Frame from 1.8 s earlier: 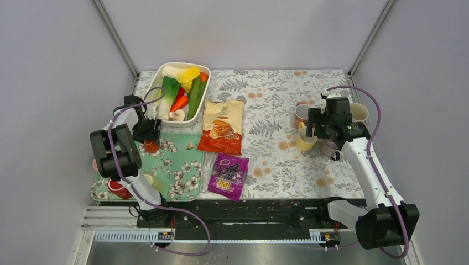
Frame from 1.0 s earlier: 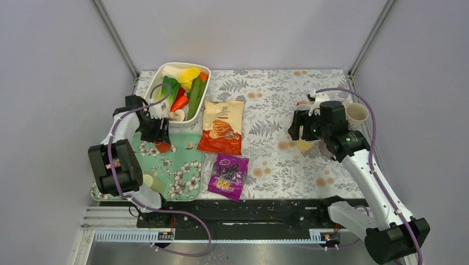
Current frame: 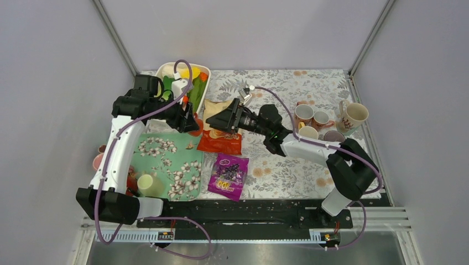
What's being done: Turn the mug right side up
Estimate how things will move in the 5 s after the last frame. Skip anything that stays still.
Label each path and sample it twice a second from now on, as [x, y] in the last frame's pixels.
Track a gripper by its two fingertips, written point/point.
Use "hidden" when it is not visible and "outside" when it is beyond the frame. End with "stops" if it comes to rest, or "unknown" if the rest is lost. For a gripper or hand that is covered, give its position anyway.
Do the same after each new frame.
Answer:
small orange mug: [196, 127] [197, 125] hidden hidden hidden [359, 155] [357, 155] [357, 153] hidden hidden hidden
robot's left gripper: [191, 121]/[200, 128] [198, 121]/[205, 129] [194, 119]/[205, 133] [180, 124]/[195, 138] [172, 134]/[189, 145] [170, 135]/[186, 147] [167, 137]/[184, 150] [151, 146]/[169, 157] [122, 147]/[136, 162] [121, 153]/[122, 168] [123, 158]/[123, 170]
robot's right gripper: [206, 120]/[210, 124] [199, 120]/[199, 121] [202, 121]/[202, 121] [264, 105]/[264, 105] [355, 128]/[355, 128] [360, 149]/[360, 149] [351, 146]/[357, 151] [353, 127]/[369, 140] [313, 120]/[333, 123] [309, 120]/[328, 122] [307, 120]/[326, 122]

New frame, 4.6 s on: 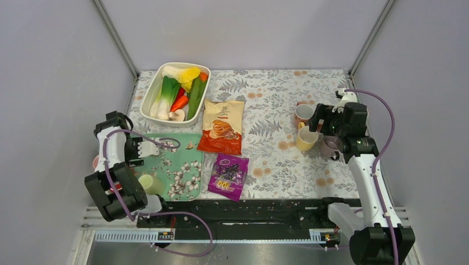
pink patterned mug: [103, 163] hidden [133, 152] [144, 148] [163, 141] [186, 135] [207, 130] hidden [297, 162] stops
robot's left gripper: [122, 156]/[122, 170] [123, 159]/[123, 169] [130, 154]/[131, 157] [147, 138]/[148, 140] [169, 123]/[171, 125] [192, 123]/[193, 126] [194, 114]/[200, 127] [173, 109]/[189, 124] [146, 134]/[162, 147] [132, 148]/[148, 162] [96, 124]/[116, 134]
robot's right gripper: [309, 121]/[328, 122] [307, 120]/[326, 122] [306, 120]/[325, 122] [268, 136]/[282, 130] [212, 147]/[222, 134] [200, 140]/[208, 128] [206, 140]/[206, 139] [267, 143]/[268, 142] [289, 167]/[291, 166] [284, 166]/[291, 163] [279, 165]/[294, 159]

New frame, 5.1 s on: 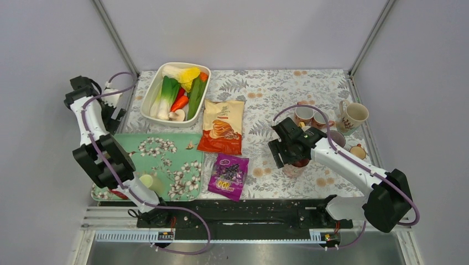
small dark brown mug: hidden hidden hidden hidden hidden hidden [178, 122] [190, 124] [203, 127] [271, 119] hidden
robot's left gripper: [93, 125]/[115, 133] [104, 145]/[120, 147] [117, 151]/[136, 154] [113, 159]/[132, 161] [117, 158]/[129, 159] [132, 145]/[143, 146] [167, 119]/[177, 125] [188, 117]/[196, 125] [186, 117]/[198, 132] [167, 125]/[183, 139] [156, 129]/[174, 142]
robot's right gripper: [279, 165]/[294, 159] [278, 165]/[294, 159] [278, 165]/[293, 158] [278, 165]/[293, 159] [278, 166]/[293, 159] [258, 149]/[273, 144] [213, 131]/[222, 130] [192, 118]/[195, 121] [204, 124]/[204, 124] [285, 122]/[287, 122] [318, 146]/[320, 147]

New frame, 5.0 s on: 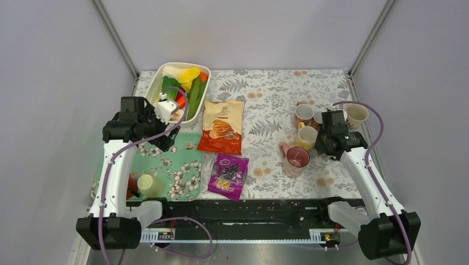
light green mug: [151, 185] [151, 185] [151, 185] [151, 185] [151, 185] [151, 185] [152, 185] [154, 183] [155, 181] [160, 174] [166, 168]
robot's left gripper: [156, 129]/[174, 143] [150, 130]/[167, 144] [145, 141]/[161, 156] [150, 161]/[156, 180] [160, 167]/[161, 184] [156, 151]/[162, 165] [134, 146]/[150, 158] [118, 170]/[131, 180] [129, 181]/[137, 192] [152, 167]/[157, 173] [161, 141]/[174, 156]
robot's right gripper: [318, 146]/[320, 147] [314, 164]/[316, 165] [309, 159]/[320, 164] [303, 147]/[319, 151] [293, 144]/[310, 147] [291, 141]/[307, 142] [290, 142]/[306, 143] stops

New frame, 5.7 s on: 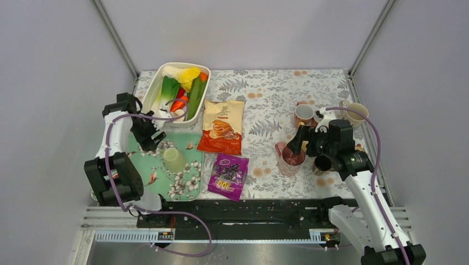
light green mug: [174, 160] [177, 159] [182, 158] [186, 157] [187, 146] [195, 126] [216, 117] [244, 121] [271, 125] [285, 127] [285, 127]
robot's left gripper: [149, 135]/[156, 149] [165, 151]/[166, 161] [171, 155]/[173, 167] [173, 159]/[174, 160] [173, 154]/[174, 156] [183, 128]/[185, 130] [201, 129]/[202, 131] [198, 129]/[208, 146] [169, 131]/[186, 145] [127, 143]/[147, 152] [129, 164]/[135, 184]
robot's right gripper: [287, 145]/[305, 145] [287, 145]/[305, 145] [287, 145]/[305, 145] [286, 146]/[304, 146] [280, 148]/[296, 146] [231, 142]/[240, 137] [212, 127]/[213, 122] [226, 119]/[226, 119] [268, 112]/[270, 111] [275, 129]/[276, 128] [275, 131]/[280, 128]

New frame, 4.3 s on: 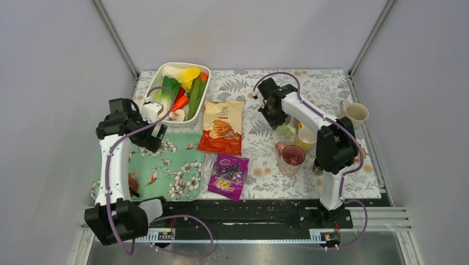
red mug: [127, 186] [127, 186] hidden hidden [118, 176] [134, 164] [168, 138] [199, 132] [213, 127] [301, 89] [323, 81]
robot's left gripper: [141, 136]/[160, 146] [125, 155]/[138, 170] [132, 171]/[130, 193] [136, 175]/[134, 188] [132, 175]/[132, 178] [136, 150]/[137, 152] [175, 123]/[177, 125] [201, 117]/[202, 119] [199, 106]/[208, 119] [173, 109]/[193, 120] [171, 124]/[190, 134]
robot's right gripper: [275, 129]/[276, 128] [277, 130]/[278, 130] [273, 133]/[284, 125] [274, 128]/[286, 120] [274, 130]/[286, 122] [277, 125]/[292, 117] [252, 128]/[270, 114] [205, 141]/[212, 129] [209, 137]/[210, 136] [299, 97]/[301, 96] [318, 78]/[320, 78]

